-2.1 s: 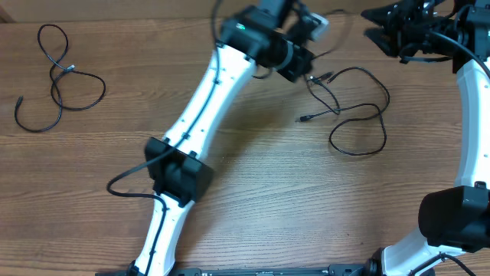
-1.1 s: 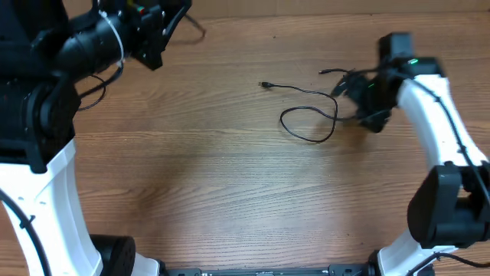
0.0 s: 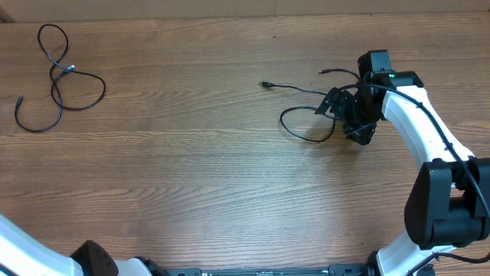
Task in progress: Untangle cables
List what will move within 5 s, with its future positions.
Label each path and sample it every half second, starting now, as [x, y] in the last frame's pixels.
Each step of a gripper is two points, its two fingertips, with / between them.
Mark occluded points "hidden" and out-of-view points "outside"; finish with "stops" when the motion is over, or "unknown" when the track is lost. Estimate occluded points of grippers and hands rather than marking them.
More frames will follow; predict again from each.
black cable with slim plugs: hidden hidden [40, 192] [51, 187] [47, 173] [45, 162] stops
black cable with thick plug: [319, 105] [319, 105] [319, 105] [319, 105] [319, 105] [319, 105] [319, 105] [319, 105] [319, 105] [320, 107] [248, 77]
robot's left gripper: outside outside outside [45, 195]/[50, 157] [103, 140]/[121, 113] [134, 136]/[158, 113] [198, 100]/[228, 90] [258, 109]/[291, 111] [275, 128]/[301, 116] [294, 128]/[294, 128] [214, 68]/[214, 68]

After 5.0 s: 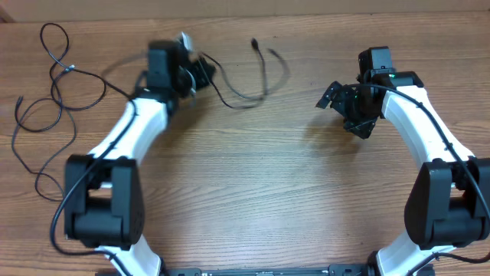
black cable with thick plug: [248, 77] [177, 54] [141, 61] [139, 63] stops
robot's left gripper: [214, 68]/[214, 68] [151, 13]/[152, 13] [154, 42]/[154, 42] [134, 69]/[167, 56] [110, 90]/[147, 67] [83, 140]/[125, 112] [89, 208]/[131, 180] [88, 226]/[131, 198] [92, 257]/[131, 234] [91, 259]/[128, 237] [101, 229]/[136, 206]

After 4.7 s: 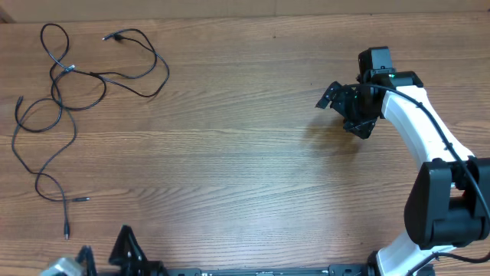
robot's left gripper: [90, 247]/[127, 226] [107, 216]/[140, 193] [112, 181]/[146, 165] [123, 168]/[156, 156] [128, 167]/[160, 156] [131, 165]/[169, 160] stops

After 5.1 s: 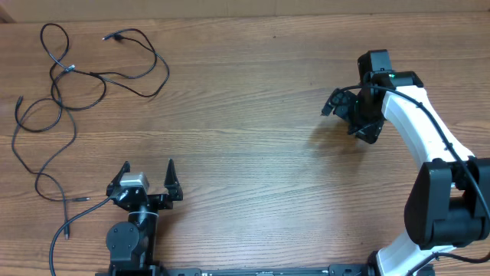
robot's right gripper: [326, 114]/[356, 134] [331, 118]/[365, 132] [365, 121]/[406, 136] [380, 172]/[422, 185] [379, 181]/[420, 192] [374, 177]/[414, 185] [374, 178]/[414, 186] [378, 174]/[419, 180] [380, 182]/[420, 184] [374, 157]/[412, 159] [368, 145]/[403, 146]

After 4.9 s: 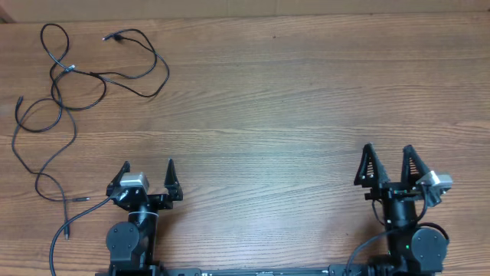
robot's right gripper: [370, 145]/[406, 146] [368, 146]/[402, 153] [362, 150]/[400, 154] [357, 153]/[401, 152] [358, 153]/[401, 152] [359, 153]/[403, 152] [359, 153]/[403, 152] [357, 153]/[401, 152] stops

